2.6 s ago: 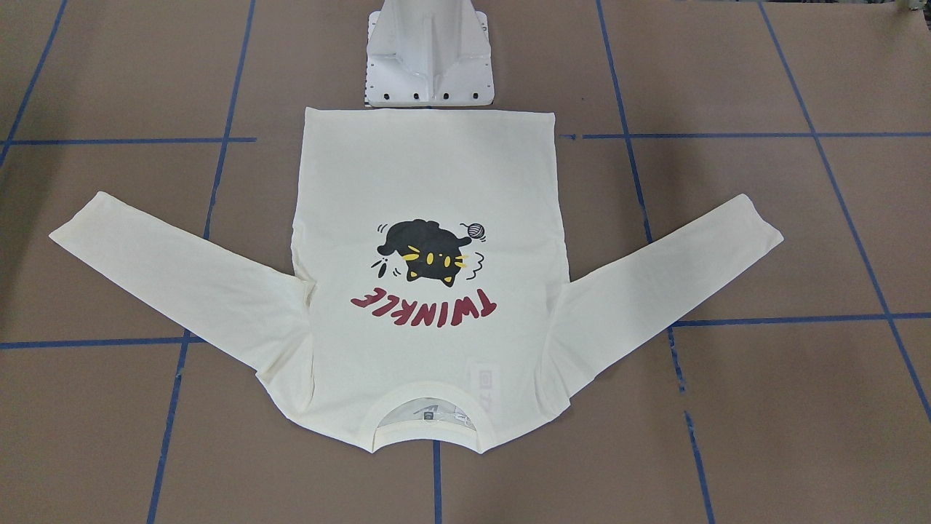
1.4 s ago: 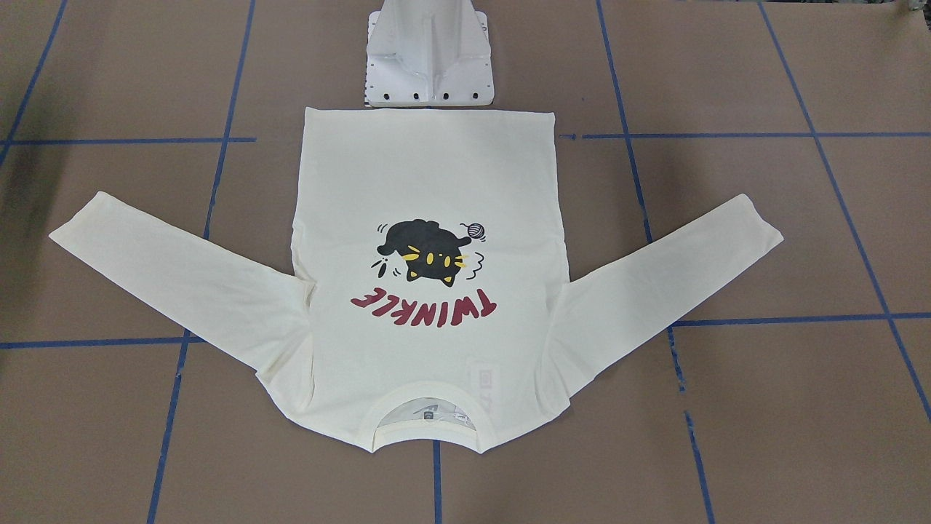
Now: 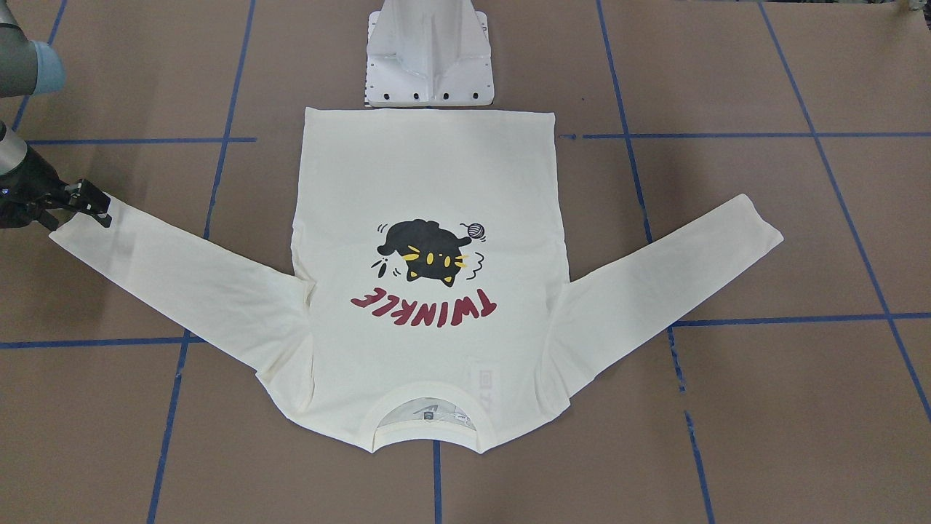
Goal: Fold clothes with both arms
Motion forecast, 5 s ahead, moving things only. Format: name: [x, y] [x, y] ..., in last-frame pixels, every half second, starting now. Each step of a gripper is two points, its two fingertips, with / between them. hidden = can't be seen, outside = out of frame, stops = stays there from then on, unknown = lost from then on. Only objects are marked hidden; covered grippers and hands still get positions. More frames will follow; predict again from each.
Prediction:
cream long-sleeve cat shirt: [426, 279] [426, 279] [426, 279] [426, 279] [425, 279] [427, 278] [433, 279] [440, 279] [448, 279] [457, 278] [457, 278]
robot's right gripper: [108, 224]/[58, 227] [105, 221]/[55, 221] [103, 219]/[53, 219] [104, 218]/[56, 218] [96, 221]/[73, 221] [91, 219]/[89, 219] [122, 205]/[120, 206] [203, 237]/[201, 238] [340, 299]/[338, 299] [481, 306]/[479, 306] [518, 291]/[517, 292]

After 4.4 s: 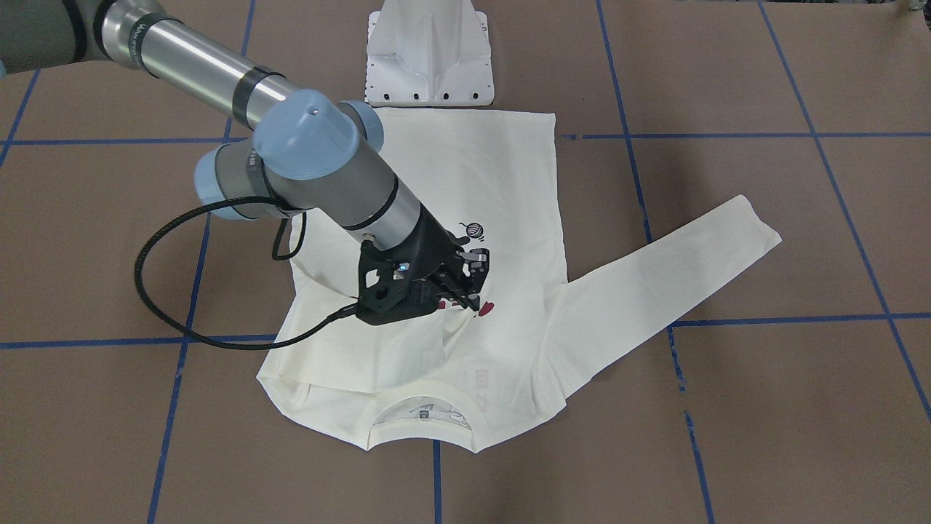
robot's left gripper: outside outside outside outside outside outside/[917, 257] [874, 226]/[829, 230] [811, 212]/[774, 224] [789, 216]/[754, 232] [776, 215]/[742, 231] [774, 215]/[741, 230]
robot's right gripper: [471, 306]/[469, 306] [514, 295]/[512, 295] [529, 283]/[527, 284] [577, 259]/[559, 266] [605, 243]/[550, 262] [539, 269]/[480, 278] [357, 278]/[293, 287] [216, 266]/[150, 280] [183, 257]/[117, 272] stops

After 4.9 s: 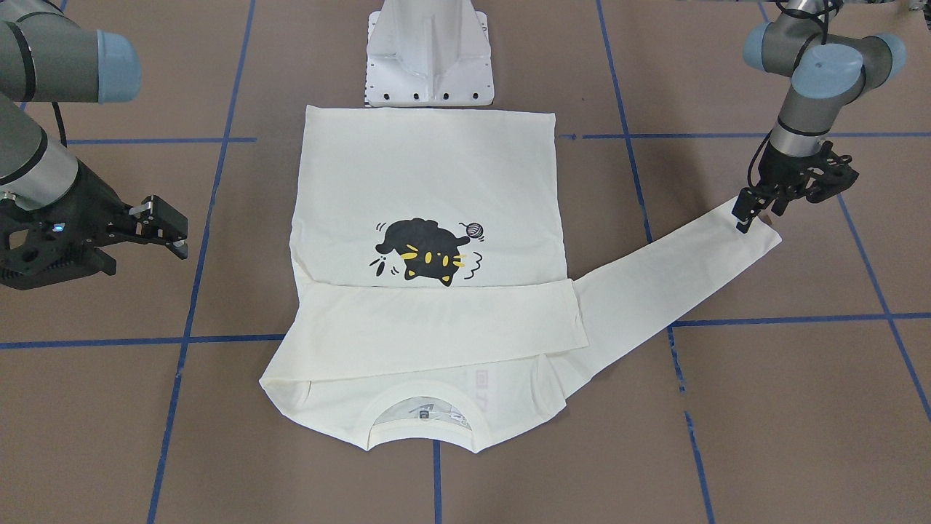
cream long-sleeve cat shirt: [457, 278] [457, 278] [458, 277] [458, 277] [455, 277] [451, 277] [441, 277] [434, 276] stops
robot's left gripper: [775, 215]/[741, 230] [772, 217]/[743, 231] [764, 222]/[747, 230] [751, 225]/[750, 226] [741, 220]/[740, 221] [705, 235]/[704, 235] [615, 239]/[614, 239] [483, 256]/[482, 256] [387, 305]/[385, 305] [341, 293]/[340, 293] [301, 282]/[295, 282]
robot's right gripper: [184, 254]/[118, 269] [186, 252]/[120, 268] [187, 252]/[121, 268] [185, 253]/[119, 268] [173, 249]/[108, 262] [132, 225]/[68, 234] [102, 214]/[39, 222] [88, 214]/[25, 219] stops

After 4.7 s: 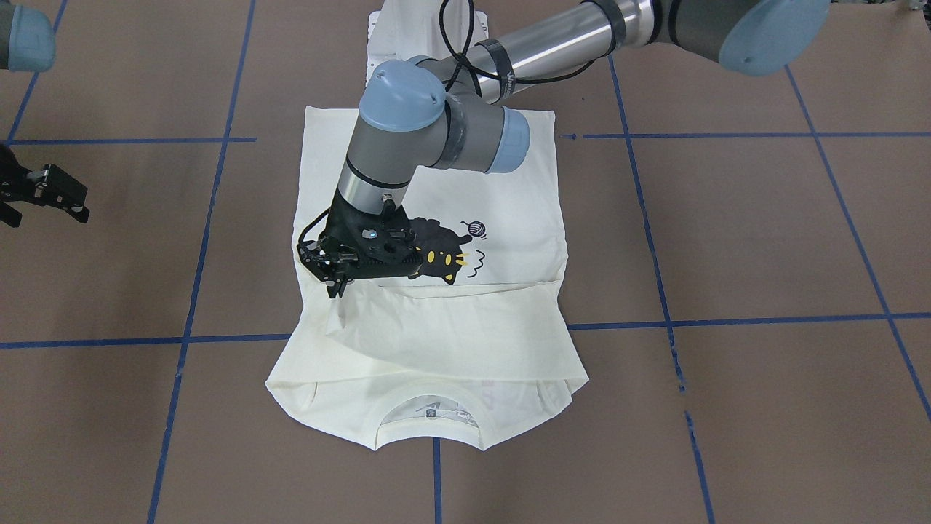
robot's left gripper: [334, 292]/[333, 293] [297, 274]/[265, 275] [320, 273]/[261, 272] [415, 252]/[359, 247] [559, 195]/[505, 183] [604, 160]/[551, 147] [601, 154]/[548, 139] [600, 153]/[546, 138] [599, 152]/[546, 137] [600, 150]/[548, 140] [570, 120]/[526, 122]
robot's right gripper: [85, 218]/[22, 222] [88, 223]/[26, 227] [97, 221]/[35, 226] [198, 210]/[144, 212] [294, 170]/[247, 168] [330, 130]/[288, 127] [329, 124]/[287, 119] [328, 122]/[296, 118] [318, 120]/[311, 119] [319, 113]/[318, 113] [323, 111]/[322, 111]

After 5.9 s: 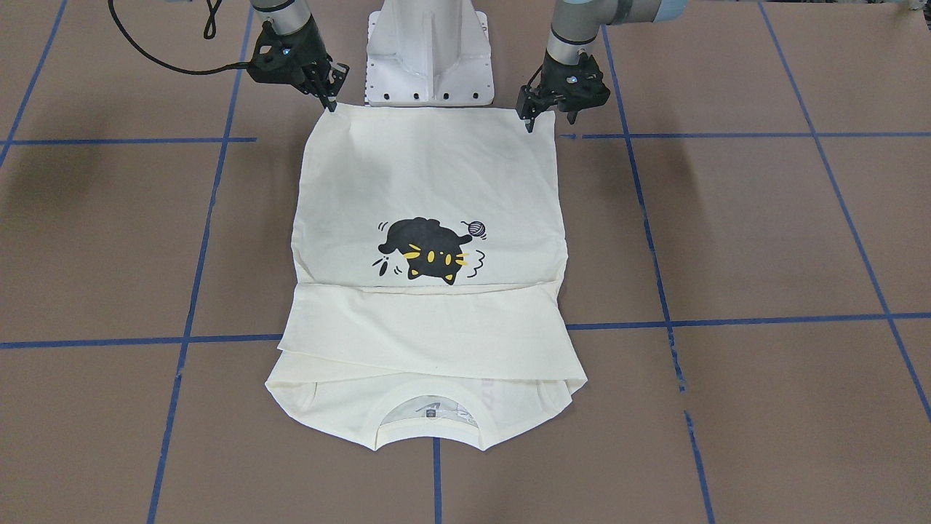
cream long-sleeve cat shirt: [429, 275] [429, 275] [429, 275] [429, 275] [429, 275] [429, 274] [429, 272] [432, 239] [433, 215] stops
robot's left gripper: [568, 122]/[529, 129] [565, 118]/[528, 126] [565, 116]/[530, 124] [566, 117]/[535, 124] [556, 120]/[543, 123] [552, 120]/[544, 122] [549, 108]/[548, 109] [547, 68]/[547, 68] [545, 22]/[544, 22] [537, 14]/[536, 14] [548, 47]/[547, 47]
robot's right gripper: [332, 110]/[331, 110] [332, 111]/[331, 111] [331, 112]/[330, 112] [330, 113]/[329, 113] [330, 113]/[329, 113] [329, 114]/[328, 114] [328, 113]/[327, 113] [315, 86]/[314, 86] [293, 30]/[292, 30] [291, 31]/[289, 31] [294, 86]/[293, 86]

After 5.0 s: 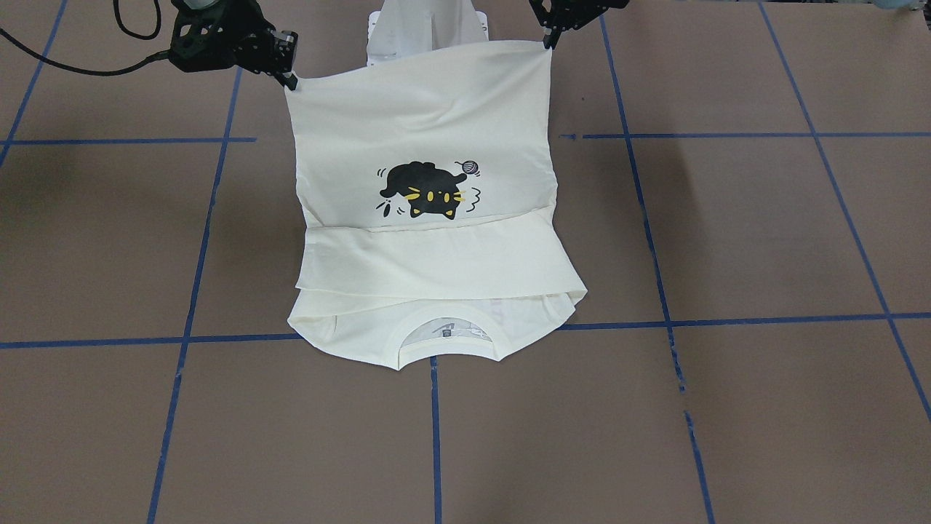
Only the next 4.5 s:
cream long-sleeve cat shirt: [432, 210] [433, 226] [435, 241] [435, 255] [435, 268] stops
robot's left gripper: [548, 47]/[547, 47] [561, 103]/[560, 103] [586, 135]/[585, 135] [590, 180]/[590, 180] [600, 260]/[599, 260] [601, 294]/[600, 294] [589, 294]/[588, 294] [588, 294]/[586, 295] [601, 285]/[568, 288] [611, 263]/[559, 266]
robot's right gripper: [294, 86]/[293, 86] [273, 144]/[272, 144] [264, 175]/[263, 176] [271, 221]/[270, 221] [274, 263]/[273, 262] [275, 287]/[273, 287] [286, 294]/[284, 294] [295, 296]/[284, 294] [316, 281]/[268, 275] [319, 235]/[271, 229]

